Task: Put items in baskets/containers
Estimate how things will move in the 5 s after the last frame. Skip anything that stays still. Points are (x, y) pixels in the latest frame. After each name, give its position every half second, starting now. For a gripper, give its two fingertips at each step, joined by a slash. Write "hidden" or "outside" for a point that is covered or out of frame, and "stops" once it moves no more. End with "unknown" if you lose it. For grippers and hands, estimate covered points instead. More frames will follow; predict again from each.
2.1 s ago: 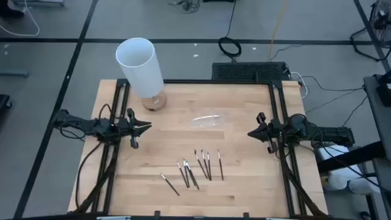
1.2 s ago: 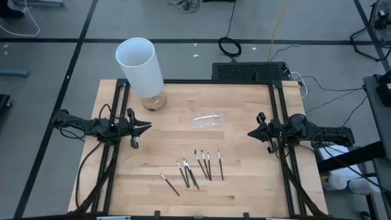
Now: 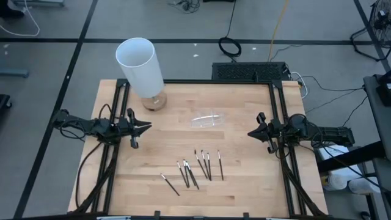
robot's right gripper: (247, 136)/(247, 136) (247, 136)/(247, 136) (247, 136)/(247, 136) (247, 136)/(247, 136) (247, 136)/(247, 136) (247, 136)/(247, 136) (247, 136)/(247, 136) (247, 136)/(247, 136) (247, 136)/(247, 136) (247, 134)/(247, 134) (257, 123)/(257, 123)

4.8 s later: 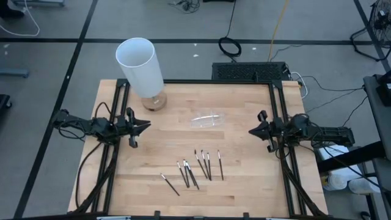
thin black paintbrush: (221, 166) (221, 166) (221, 166) (221, 166) (221, 166) (221, 166) (221, 166) (222, 164) (223, 163) (225, 160) (225, 159)
robot's right gripper: (249, 133)/(249, 133) (249, 121)/(249, 121) (226, 140)/(226, 139) (225, 153)/(226, 152) (216, 161)/(218, 158) (219, 157)/(225, 151) (215, 162)/(221, 156) (218, 163)/(224, 157) (223, 160)/(225, 156) stops

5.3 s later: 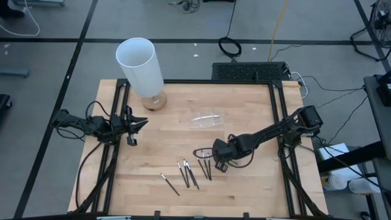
thin black paintbrush: (224, 158) (211, 143) (215, 121) (215, 111) (217, 109) (220, 108) (218, 110) (216, 112) stops
robot's right gripper: (219, 156)/(219, 156) (205, 140)/(205, 140) (215, 114)/(215, 114) (214, 108)/(214, 108) (219, 105)/(219, 105) (219, 106)/(219, 106) (217, 108)/(217, 108) (213, 110)/(213, 110) (213, 111)/(213, 111) (214, 108)/(215, 106) (221, 100)/(221, 100)

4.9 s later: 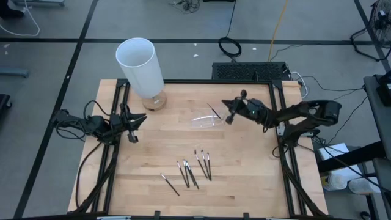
robot's right gripper: (221, 100)/(221, 100) (218, 103)/(218, 103) (216, 109)/(216, 109) (216, 111)/(216, 111) (224, 96)/(224, 96) (220, 125)/(220, 125) (199, 149)/(199, 149) (198, 157)/(198, 157) (205, 163)/(208, 158) (206, 163)/(210, 158) (207, 165)/(211, 161)

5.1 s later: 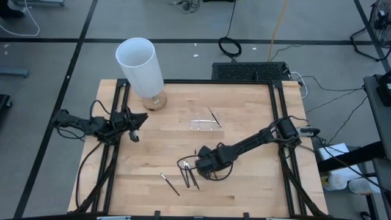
dark-tipped black paintbrush: (206, 164) (206, 163) (206, 161) hidden (192, 144) (195, 136) (200, 122) (200, 118) stops
robot's right gripper: (209, 165)/(212, 160) (216, 166)/(217, 162) (217, 165)/(217, 165) (211, 159)/(211, 159) (195, 148)/(195, 148) (186, 133)/(186, 133) (200, 119)/(200, 119) (198, 110)/(198, 110) (197, 116)/(197, 116) stops

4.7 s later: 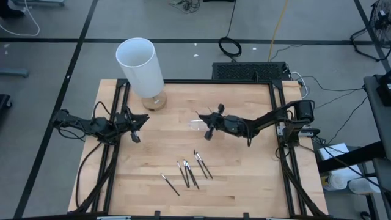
robot's left gripper: (148, 115)/(149, 117) (148, 115)/(149, 117) (148, 115)/(149, 117) (148, 115)/(149, 117) (148, 115)/(149, 117) (150, 119)/(150, 122) (153, 130)/(152, 133) (168, 153)/(168, 153) (181, 186)/(181, 186) (185, 193)/(185, 193) (175, 192)/(175, 192)
robot's right gripper: (199, 116)/(199, 116) (200, 116)/(200, 116) (201, 117)/(201, 117) (201, 118)/(201, 117) (200, 118)/(201, 116) (200, 114)/(201, 113) (212, 106)/(212, 106) (216, 102)/(216, 102) (214, 107)/(214, 107) (214, 113)/(214, 113) (214, 112)/(214, 112)

